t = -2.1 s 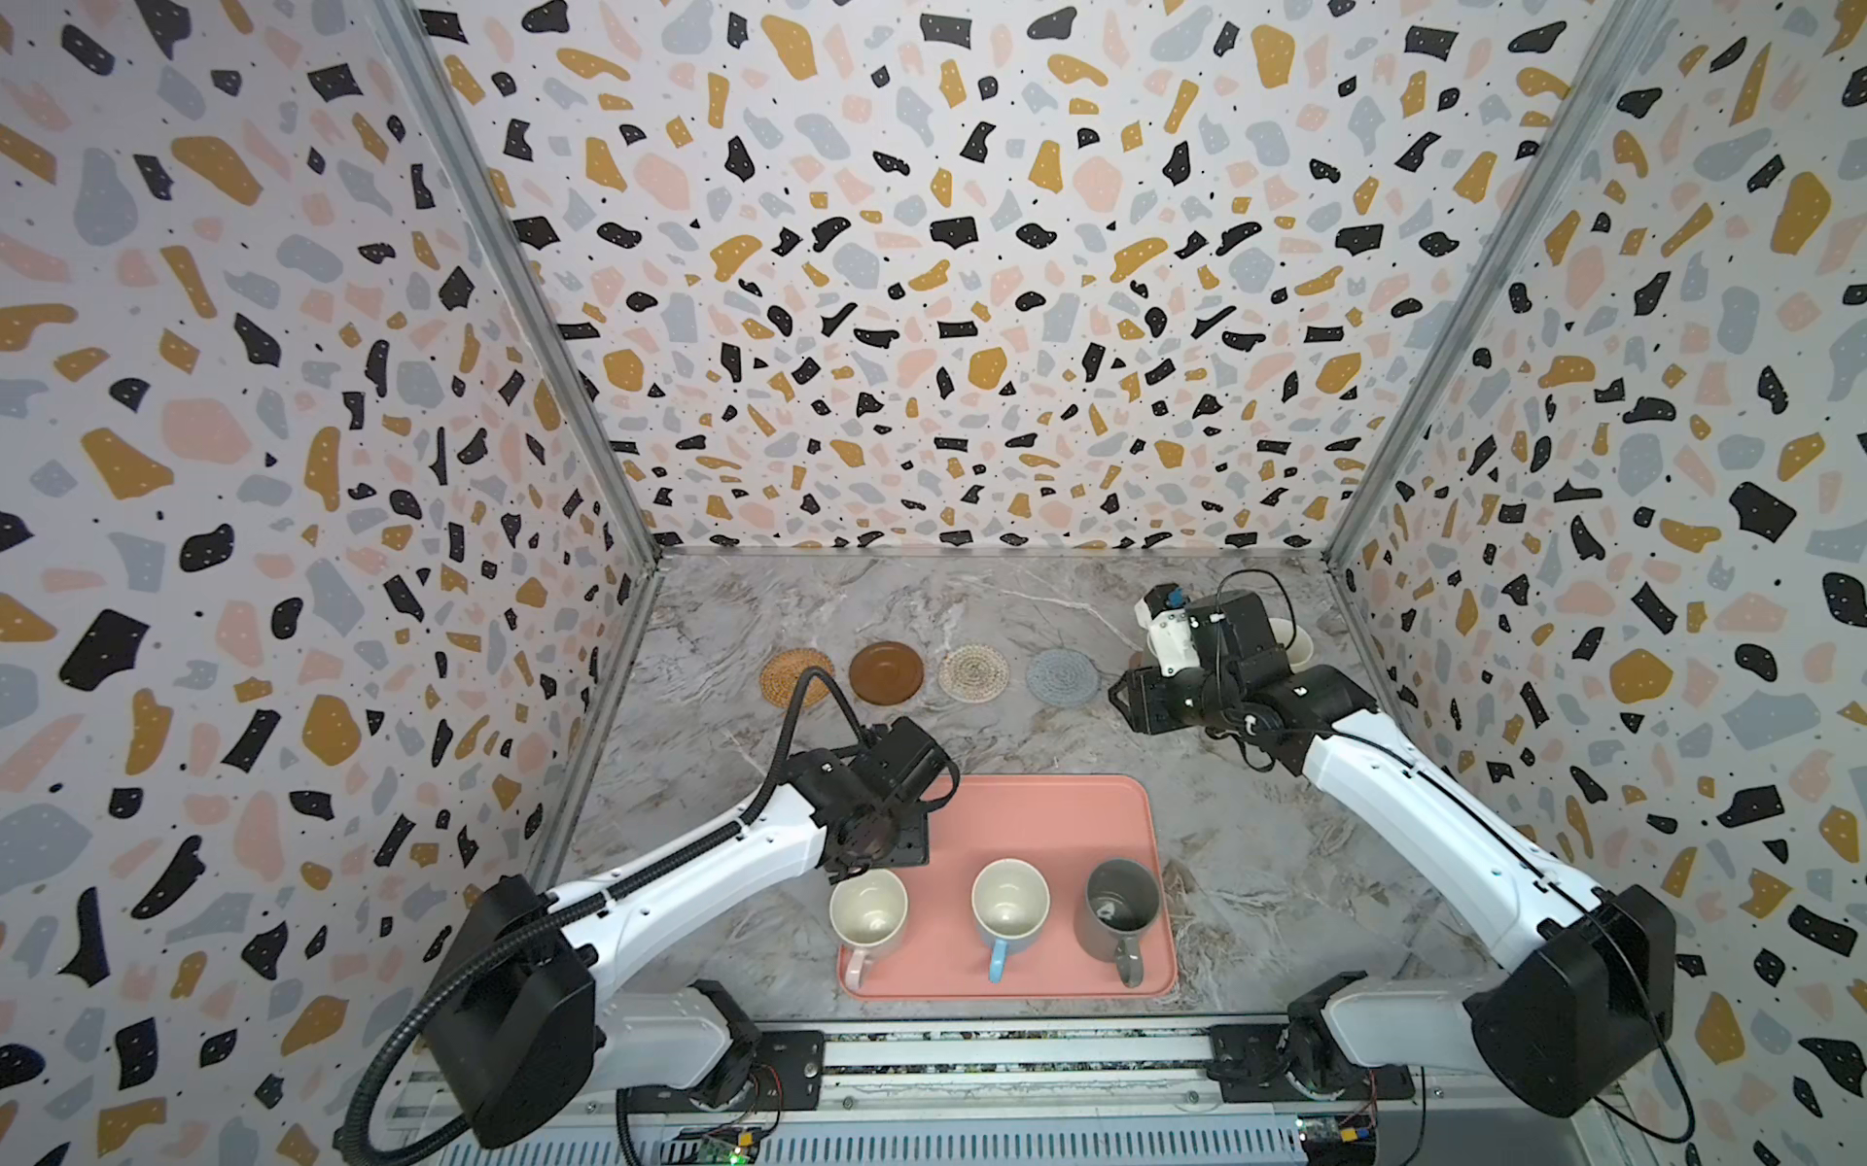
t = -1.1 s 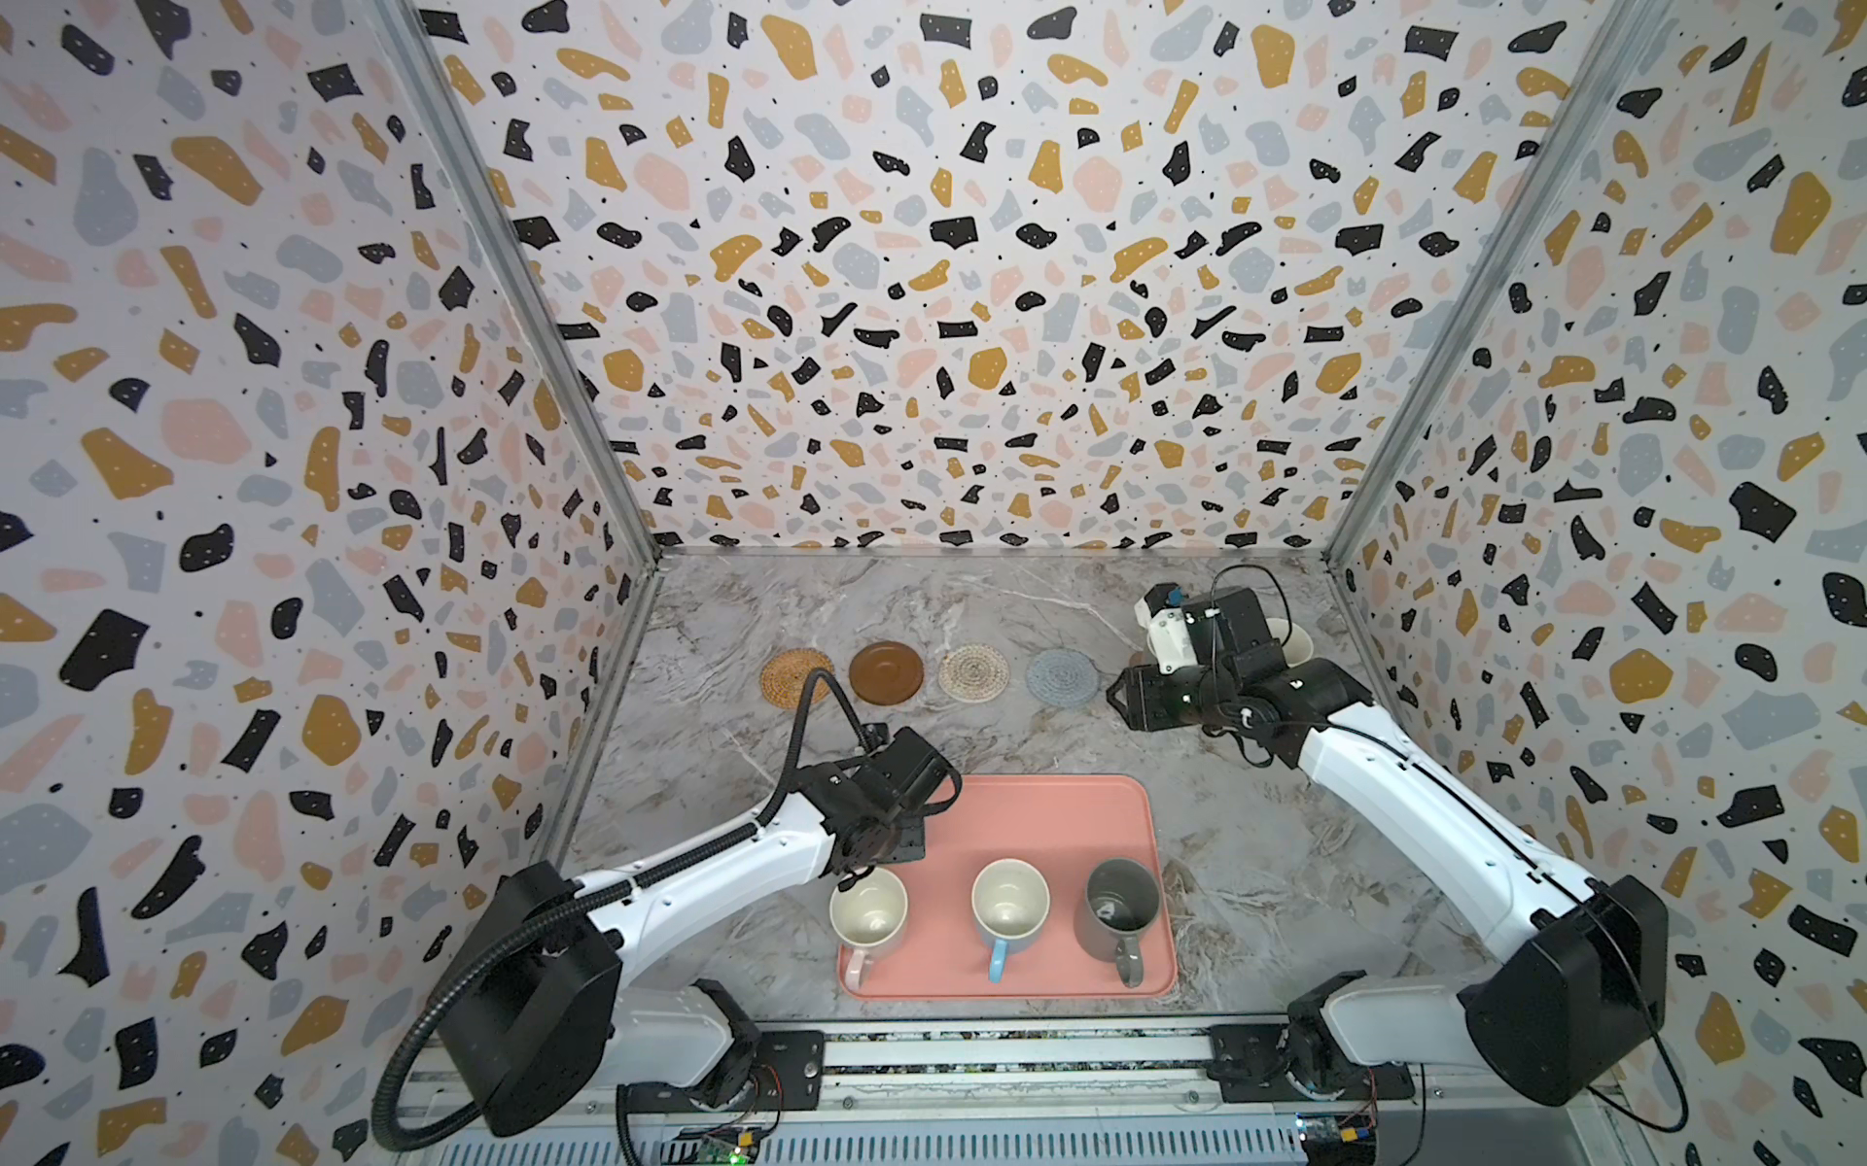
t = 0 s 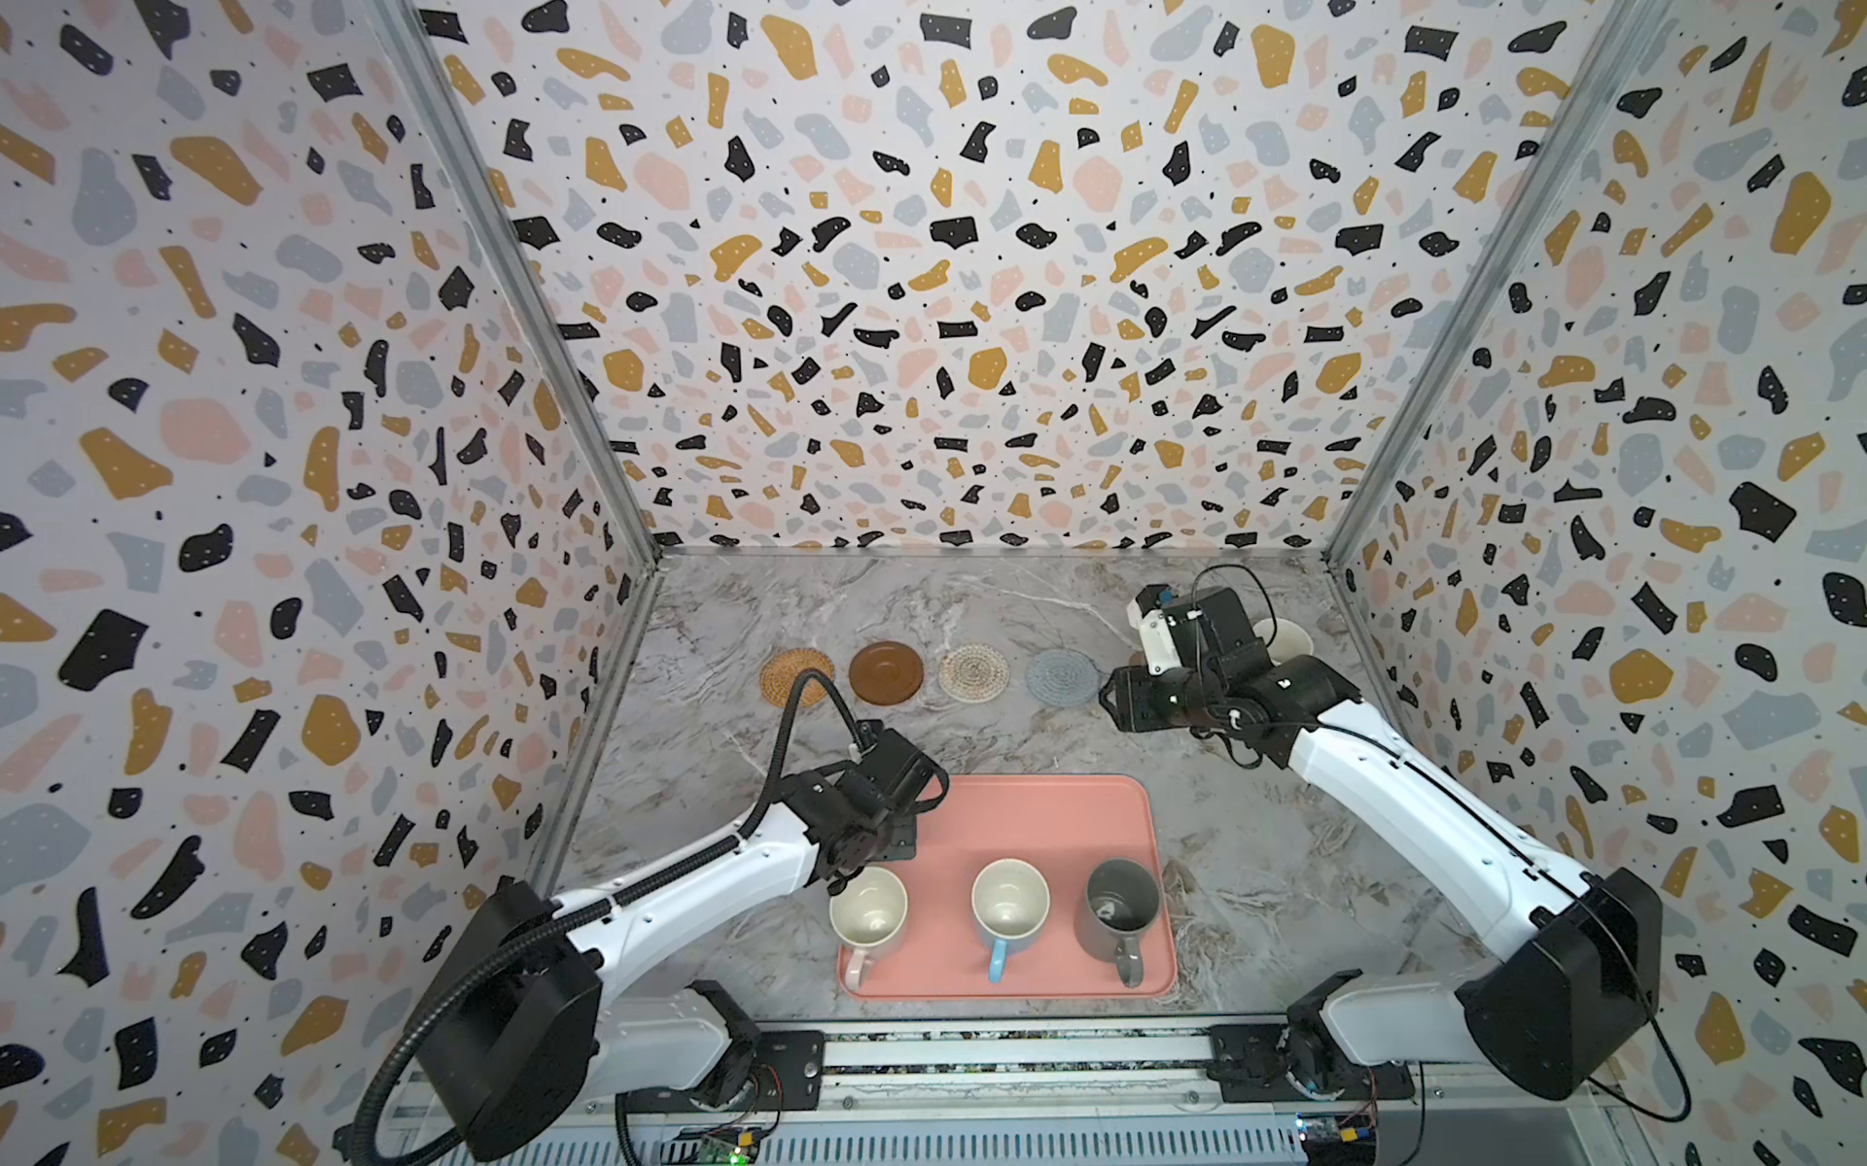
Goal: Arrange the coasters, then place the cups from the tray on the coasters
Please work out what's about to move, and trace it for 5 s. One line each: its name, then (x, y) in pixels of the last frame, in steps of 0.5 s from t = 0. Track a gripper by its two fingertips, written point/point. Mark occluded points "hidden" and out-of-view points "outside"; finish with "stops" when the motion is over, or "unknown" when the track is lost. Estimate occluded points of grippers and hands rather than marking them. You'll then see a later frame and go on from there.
robot's left gripper: (879, 825)/(889, 824) (887, 802)/(897, 801) (927, 749)/(938, 748) (1014, 694)/(1023, 694) (1053, 666)/(1062, 666) (1059, 674)/(1068, 674) (1063, 679)/(1072, 679) (1066, 682)/(1074, 681) (1067, 682)/(1075, 681) (1075, 680)/(1095, 678) (1067, 689)/(1095, 687)
robot's right gripper: (1099, 695)/(1133, 693) (1100, 689)/(1134, 687) (1112, 686)/(1148, 683) (1134, 722)/(1170, 717) (1162, 739)/(1198, 736) (1166, 747)/(1203, 744) stops

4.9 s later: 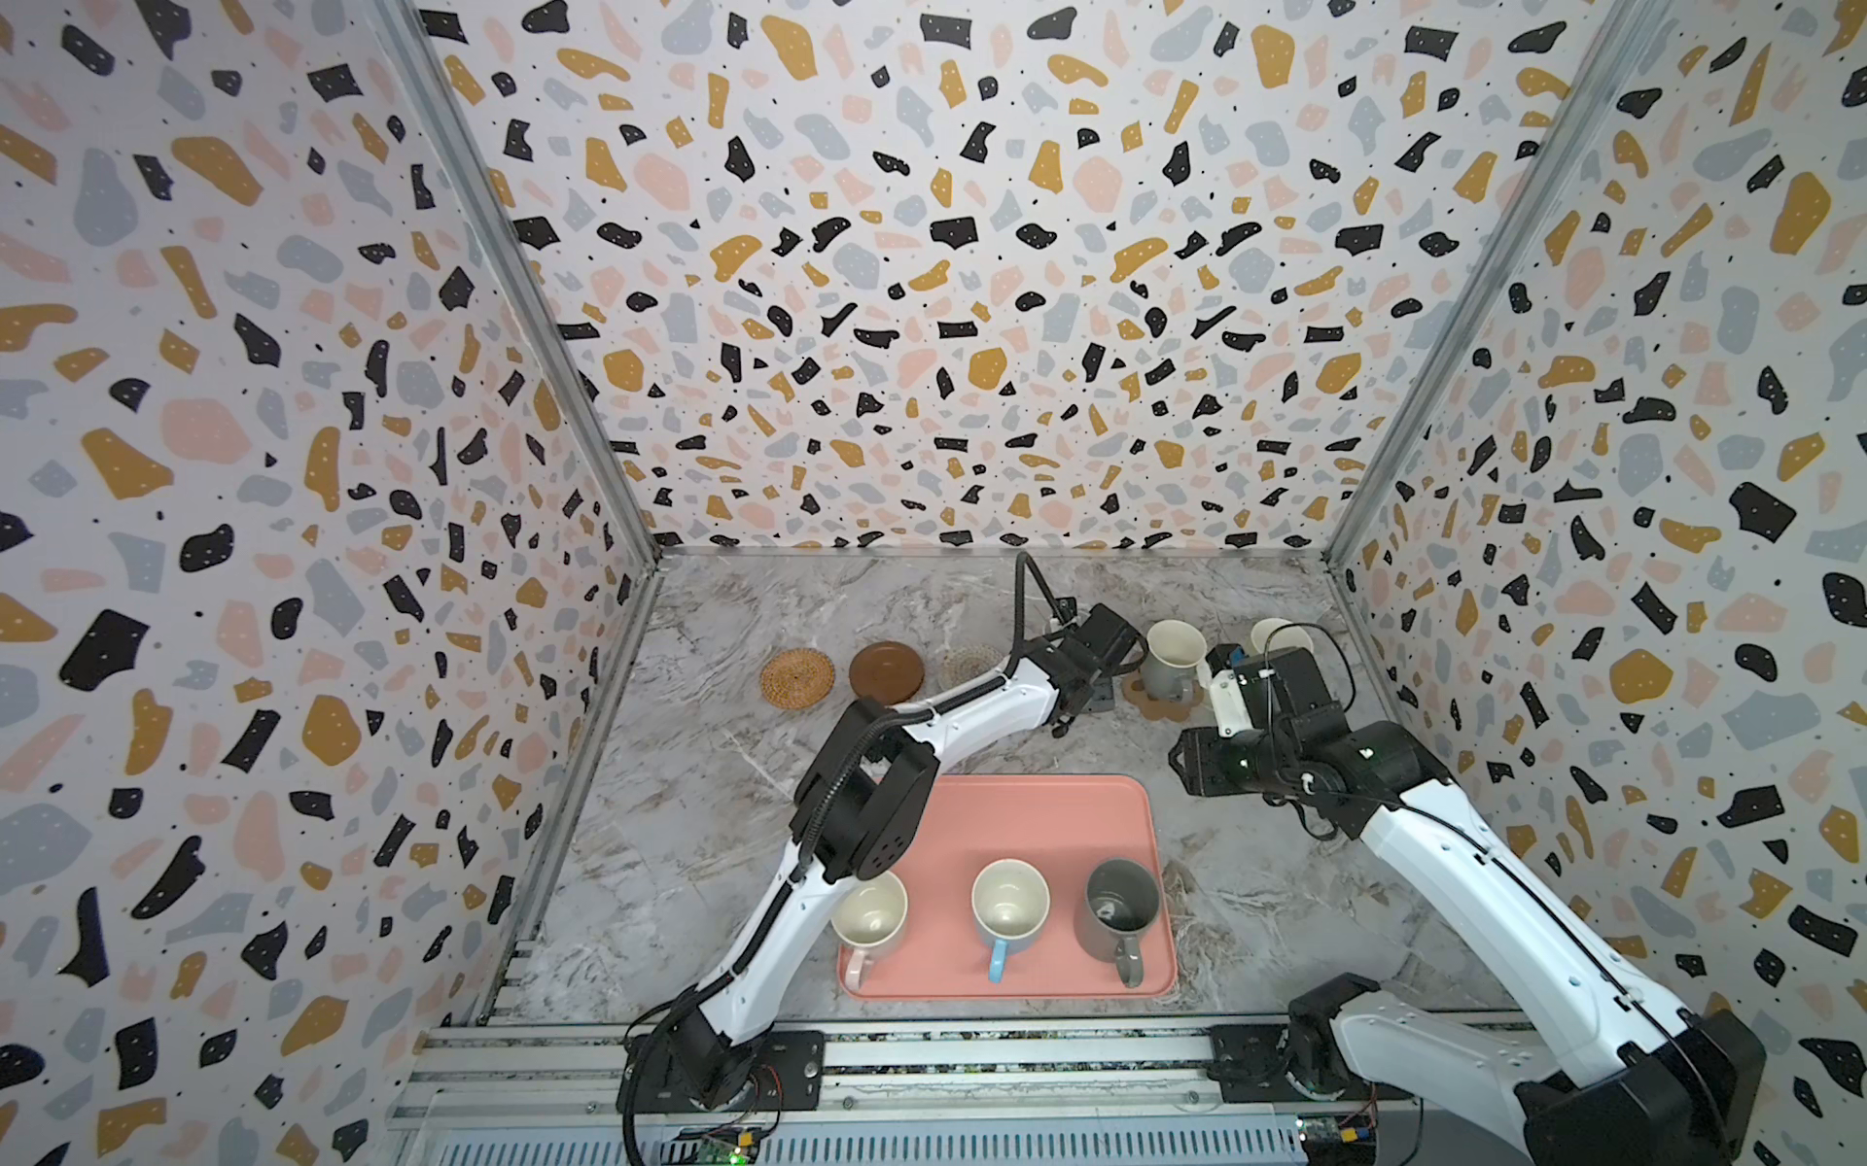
robot's left gripper: (1068, 689)/(1094, 687) (1062, 676)/(1097, 673) (1041, 663)/(1082, 666) (955, 662)/(1004, 664) (904, 678)/(955, 677) (887, 677)/(941, 672) (883, 682)/(938, 674) (869, 677)/(928, 666) (855, 673)/(916, 659) stops
robot's right gripper: (1169, 755)/(1206, 754) (1172, 761)/(1209, 760) (1178, 756)/(1217, 758) (1174, 758)/(1211, 764) (1161, 763)/(1198, 769) (1140, 774)/(1177, 778) (1119, 819)/(1157, 817) (1116, 877)/(1155, 872) (1119, 926)/(1158, 918) (1110, 961)/(1148, 952) (1110, 955)/(1137, 950)

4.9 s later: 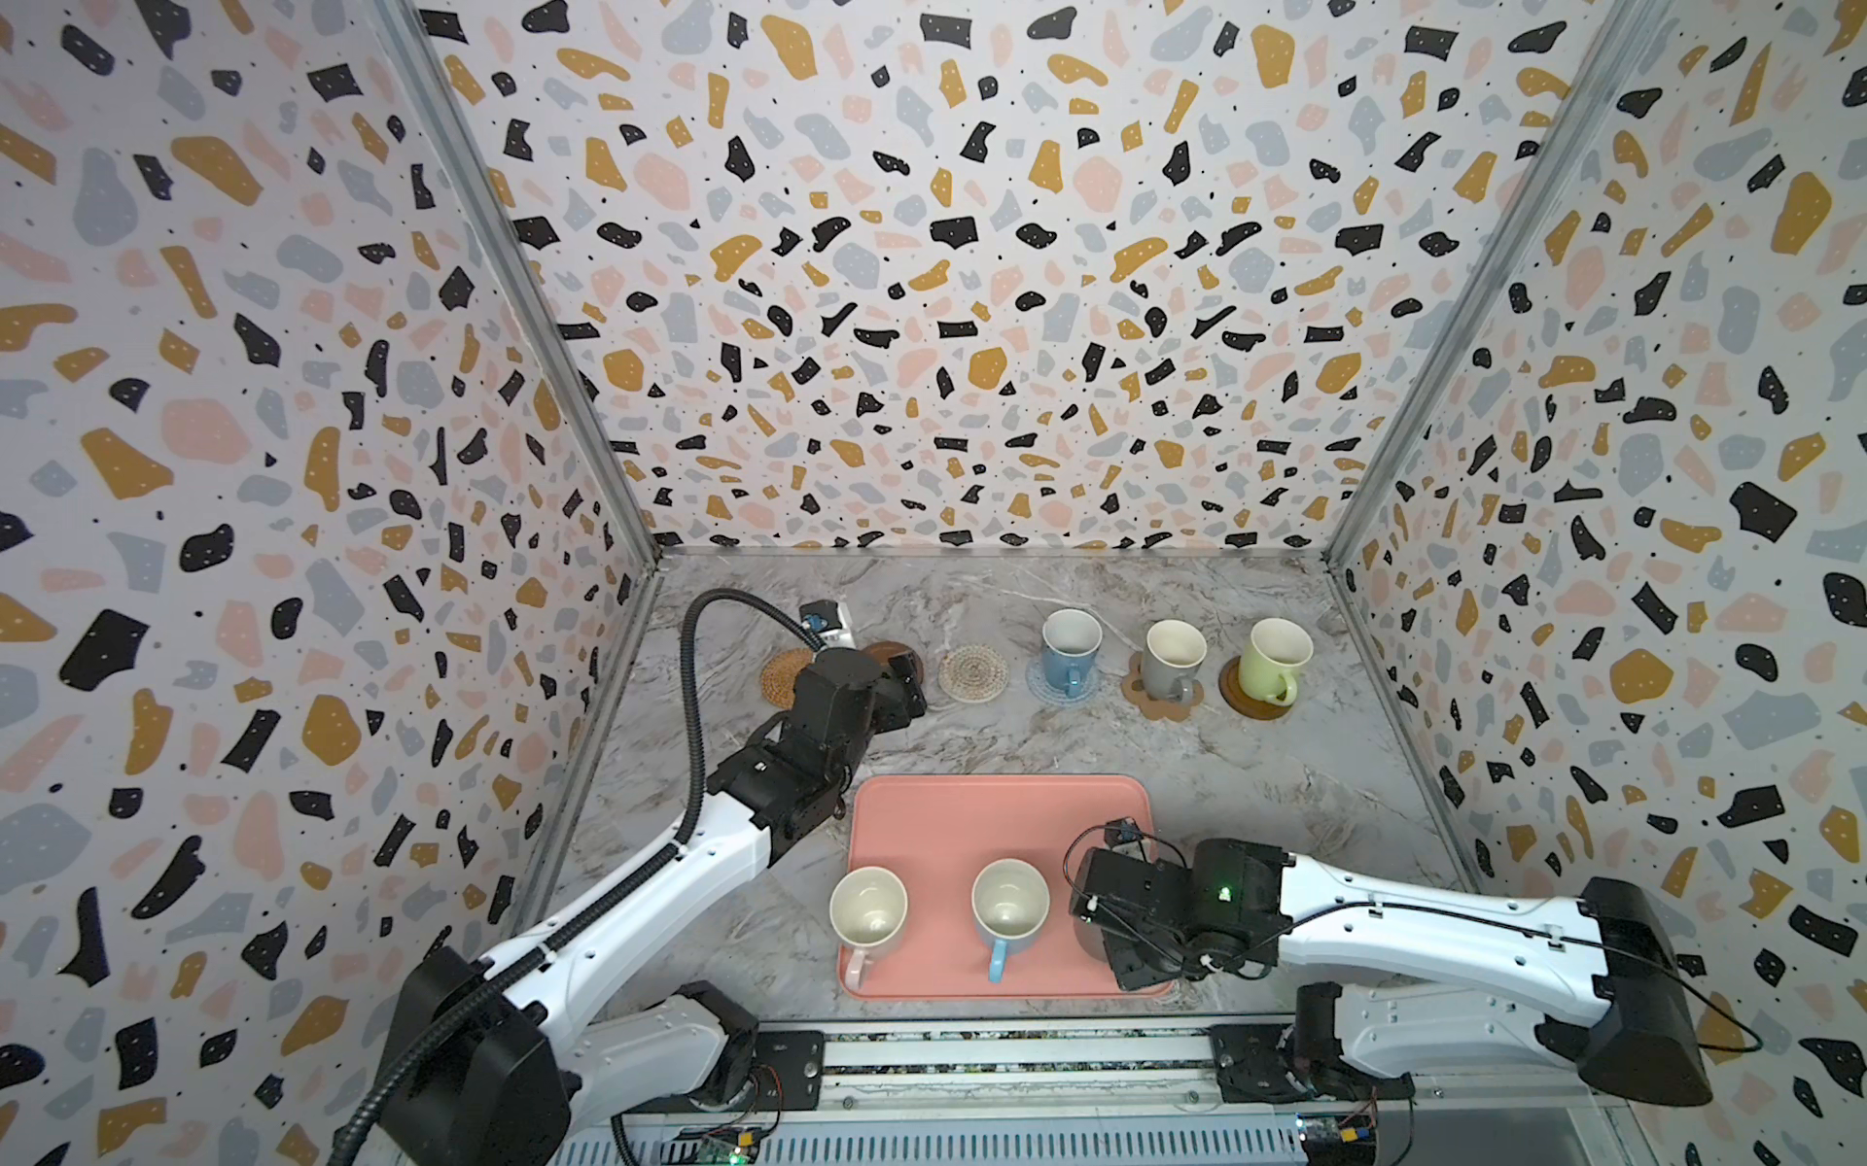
dark grey mug: (1117, 912) (1114, 909) hidden (1098, 853) (1075, 801) (1045, 752) (1013, 708) (993, 679) (979, 656) (974, 645) (974, 642)
robot's left gripper: (850, 671)/(911, 657) (848, 671)/(909, 656) (841, 668)/(903, 652) (829, 671)/(892, 652) (812, 672)/(884, 648) (800, 674)/(873, 649) (792, 677)/(866, 651) (790, 691)/(863, 665) (800, 694)/(873, 671) (806, 702)/(878, 679) (809, 707)/(880, 684)
robot's right gripper: (1108, 958)/(1139, 952) (1112, 945)/(1128, 943) (1112, 933)/(1122, 932) (1101, 882)/(1110, 881) (1078, 829)/(1087, 828) (1049, 786)/(1058, 784) (1014, 746)/(1023, 744) (997, 719)/(1006, 718) (988, 687)/(997, 686) (977, 669)/(986, 668) (976, 655)/(984, 655)

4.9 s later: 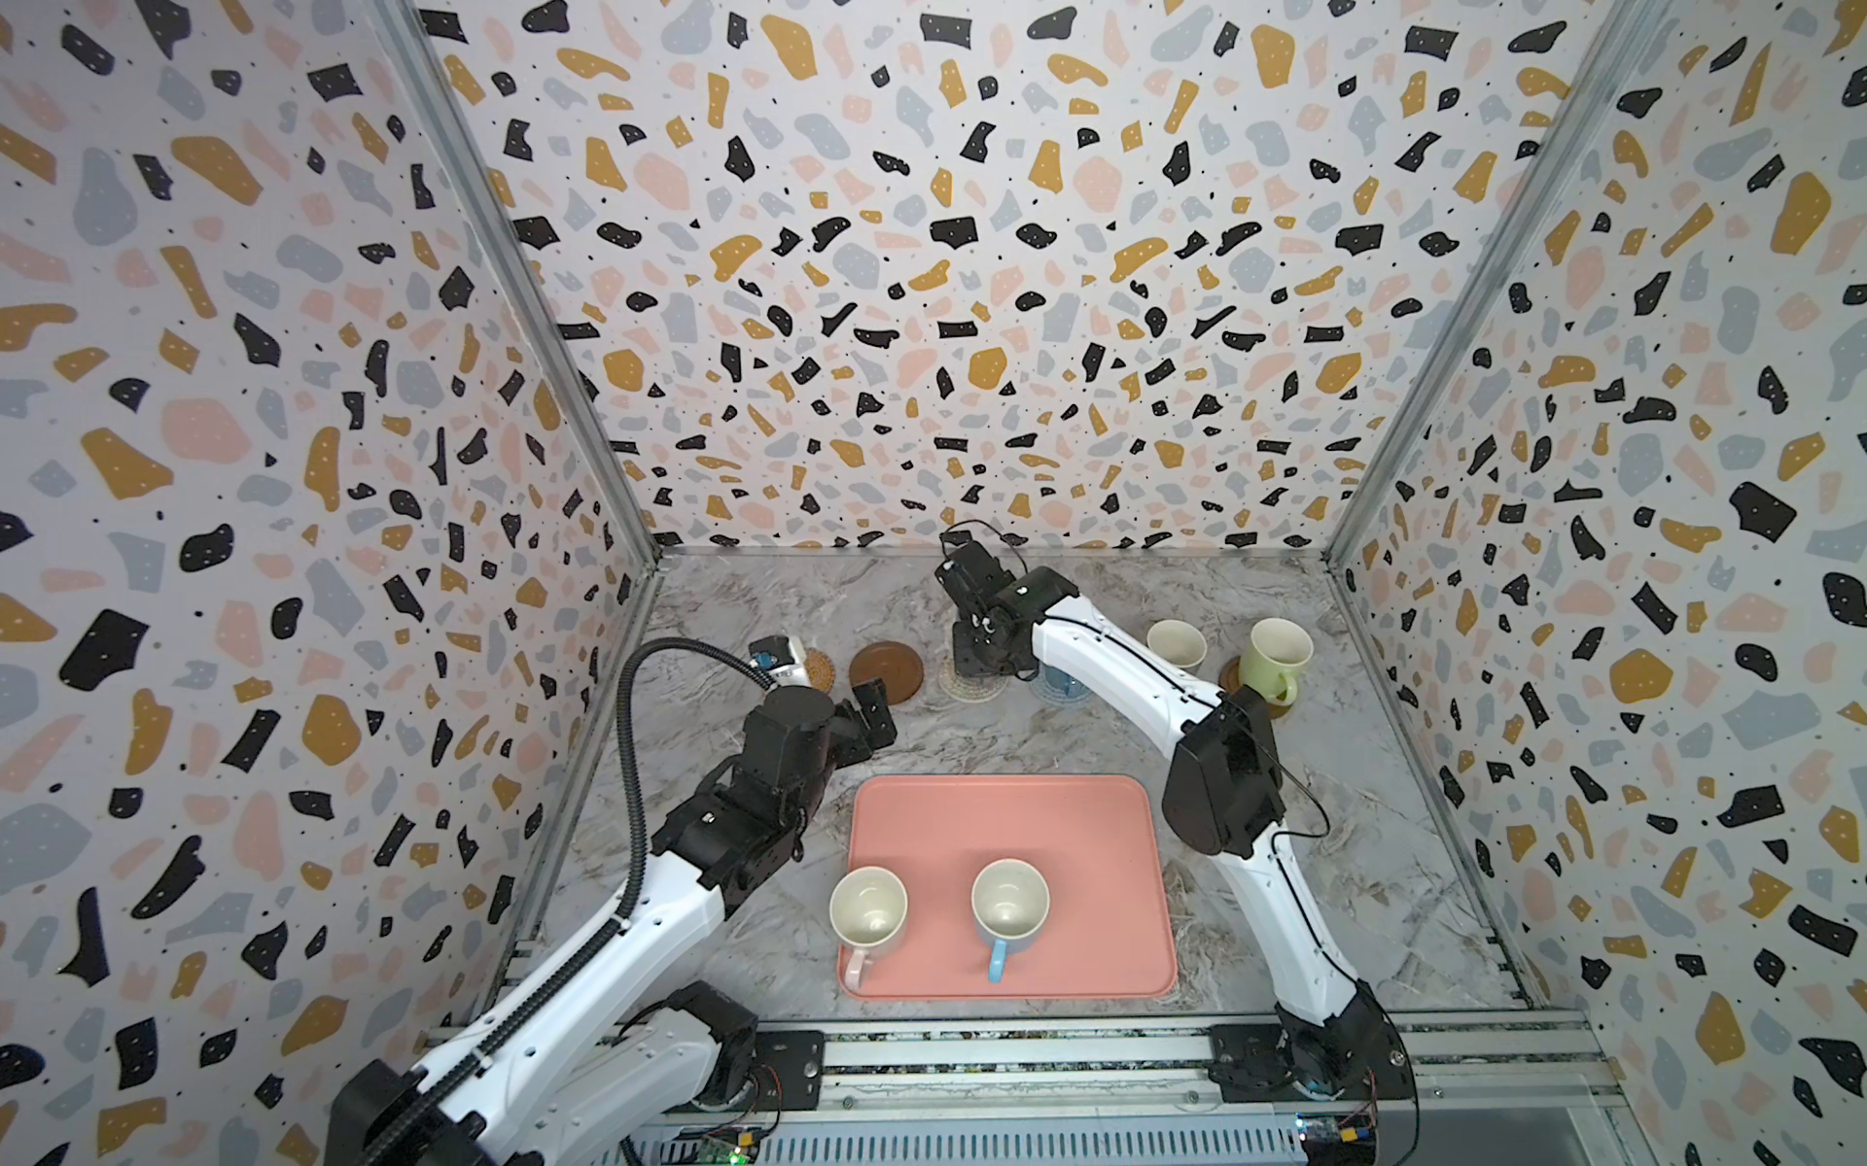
robot's left gripper: (809, 707)/(880, 684) (810, 712)/(880, 689) (810, 712)/(880, 689) (809, 712)/(879, 688) (800, 713)/(870, 688) (781, 710)/(853, 683) (778, 710)/(850, 684) (779, 710)/(851, 684) (787, 697)/(863, 677) (837, 643)/(922, 647) (930, 711)/(1007, 739)
robot's right gripper: (977, 658)/(985, 658) (973, 664)/(981, 664) (971, 665)/(980, 665) (961, 661)/(977, 661) (961, 657)/(982, 658) (961, 663)/(982, 664) (956, 666)/(977, 667) (955, 664)/(976, 665) (984, 626)/(1007, 629) (1089, 666)/(1113, 671) (1158, 685)/(1183, 693)

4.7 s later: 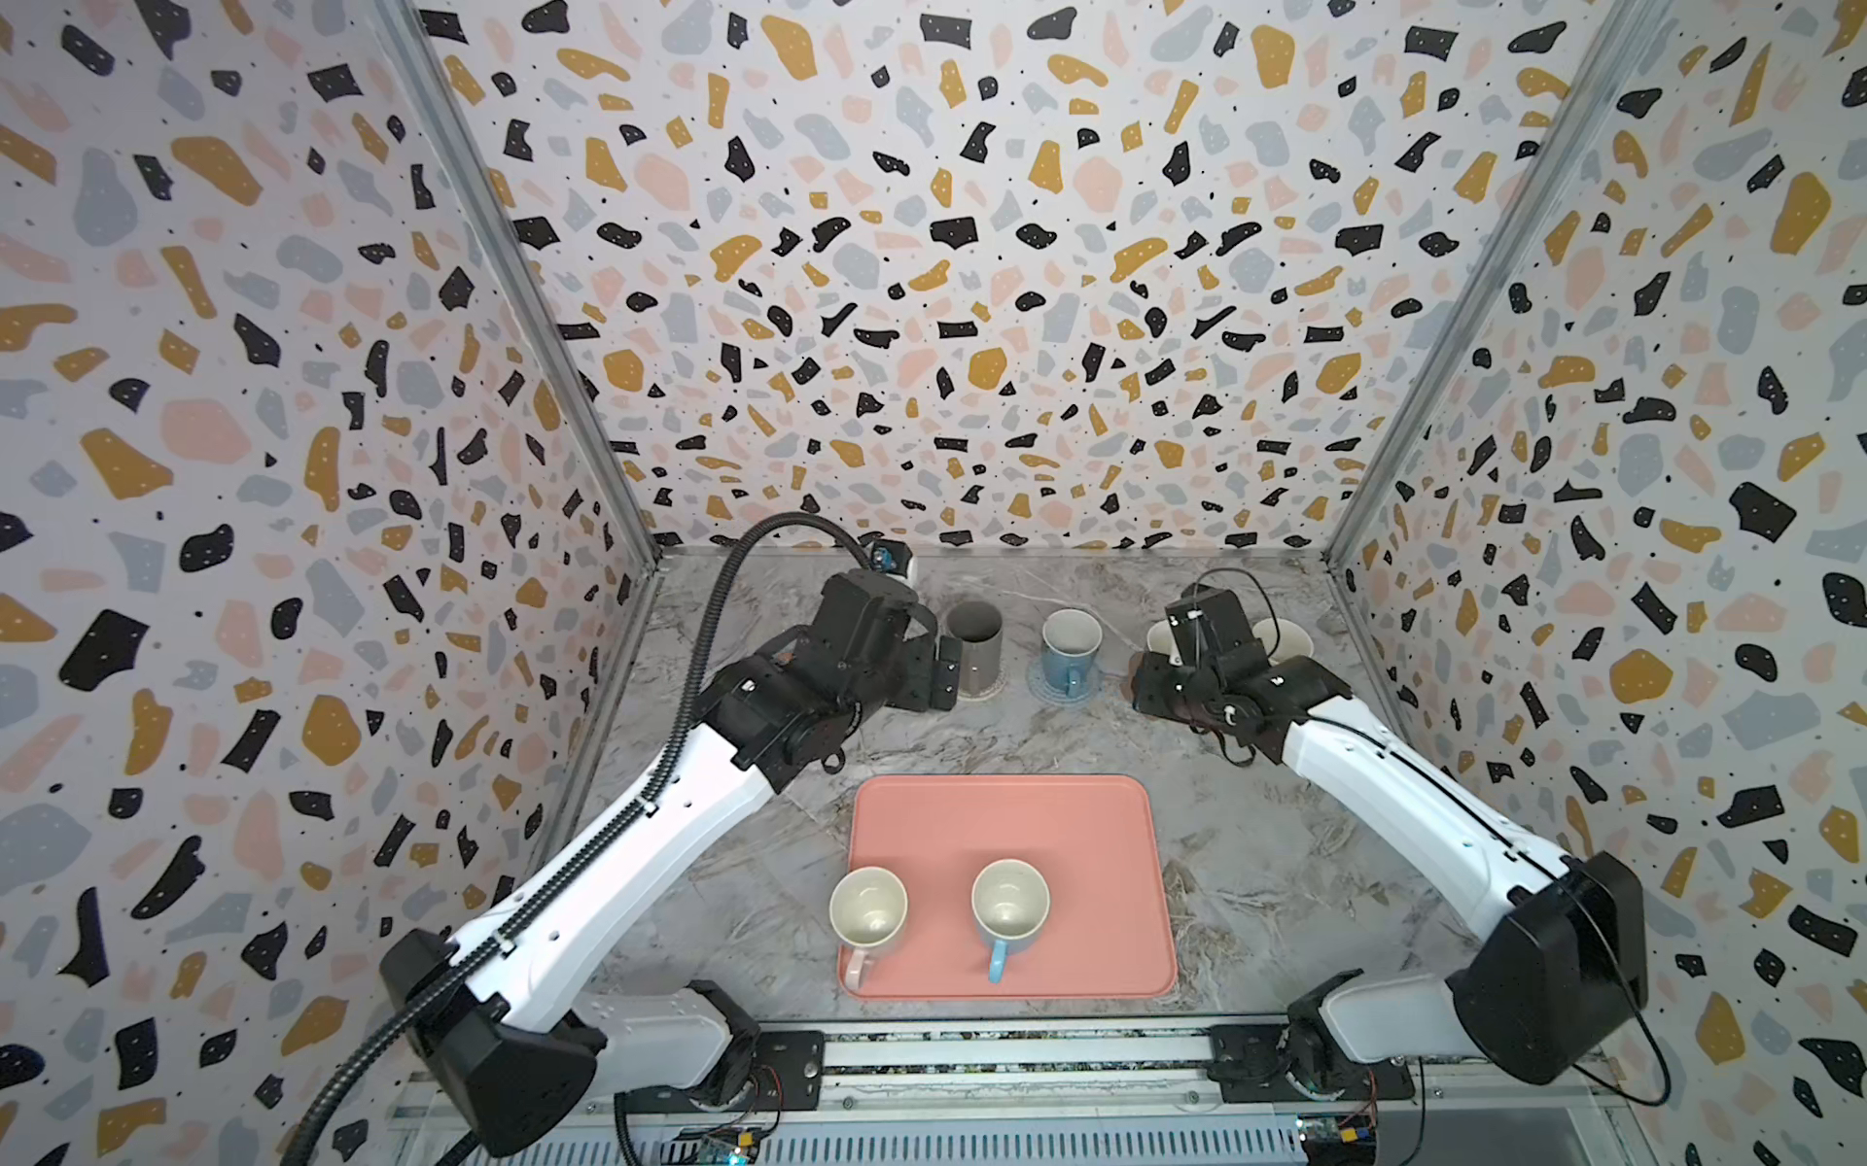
cream mug with blue handle: (1009, 909) (1009, 909) (1009, 909) hidden hidden hidden hidden hidden (1009, 860) (1000, 836) (980, 810)
robot's left gripper: (876, 642)/(958, 657) (950, 754)/(1028, 784) (974, 884)/(1048, 915) (963, 926)/(1028, 951) (977, 940)/(1032, 962) (985, 943)/(1018, 958) (988, 923)/(1006, 933) (996, 913)/(1005, 917) (992, 902)/(1000, 906) (985, 877)/(994, 881) (954, 832)/(962, 834)
robot's right gripper: (1132, 680)/(1157, 687) (1158, 700)/(1182, 707) (1161, 710)/(1185, 716) (1164, 714)/(1187, 719) (1164, 714)/(1188, 719) (1167, 718)/(1191, 724) (1172, 723)/(1195, 731) stops

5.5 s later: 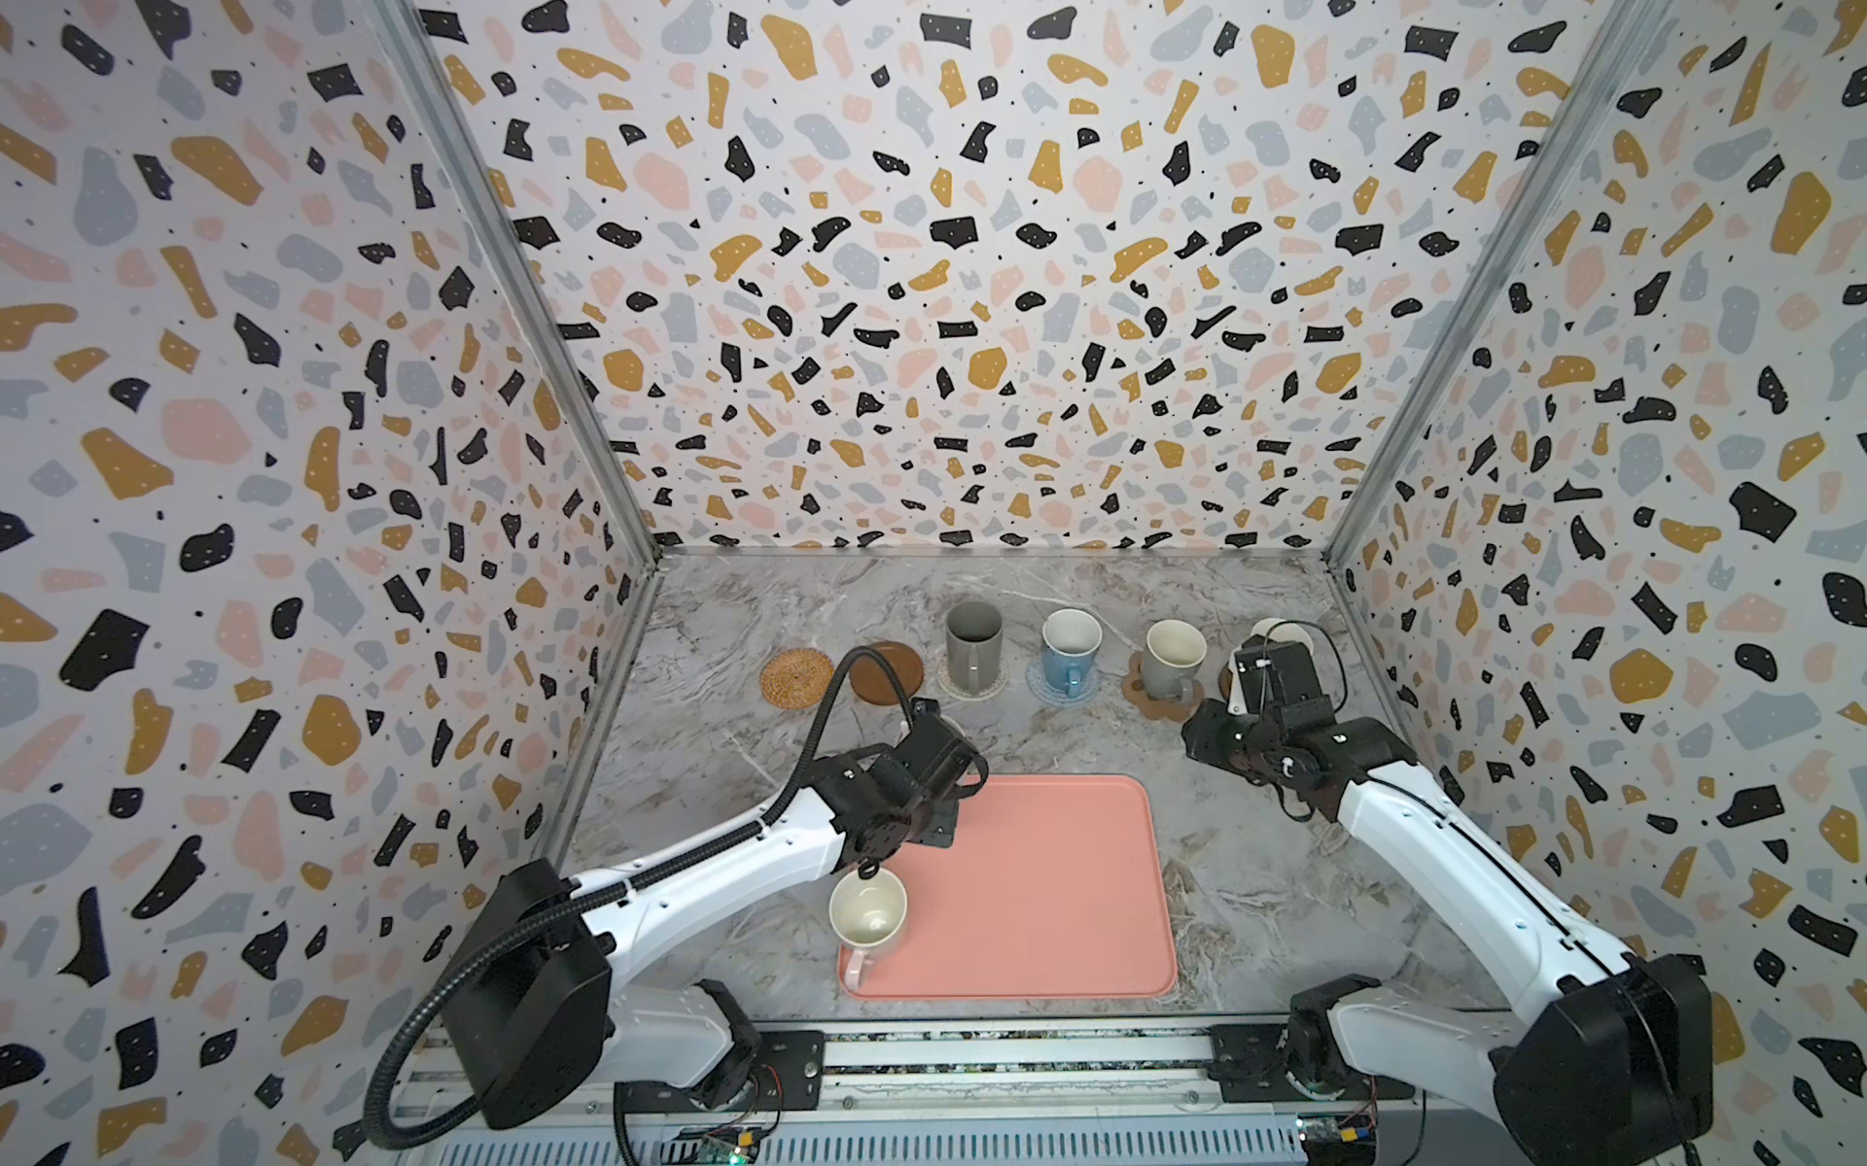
robot's left gripper: (924, 802)/(933, 803) (898, 771)/(907, 772) (889, 732)/(897, 732) (882, 701)/(890, 701) (879, 682)/(886, 682) stops
robot's right gripper: (1184, 726)/(1208, 735) (1187, 729)/(1211, 739) (1188, 731)/(1212, 741) (1195, 735)/(1219, 745) (1200, 738)/(1225, 749) (1207, 742)/(1232, 753) stops

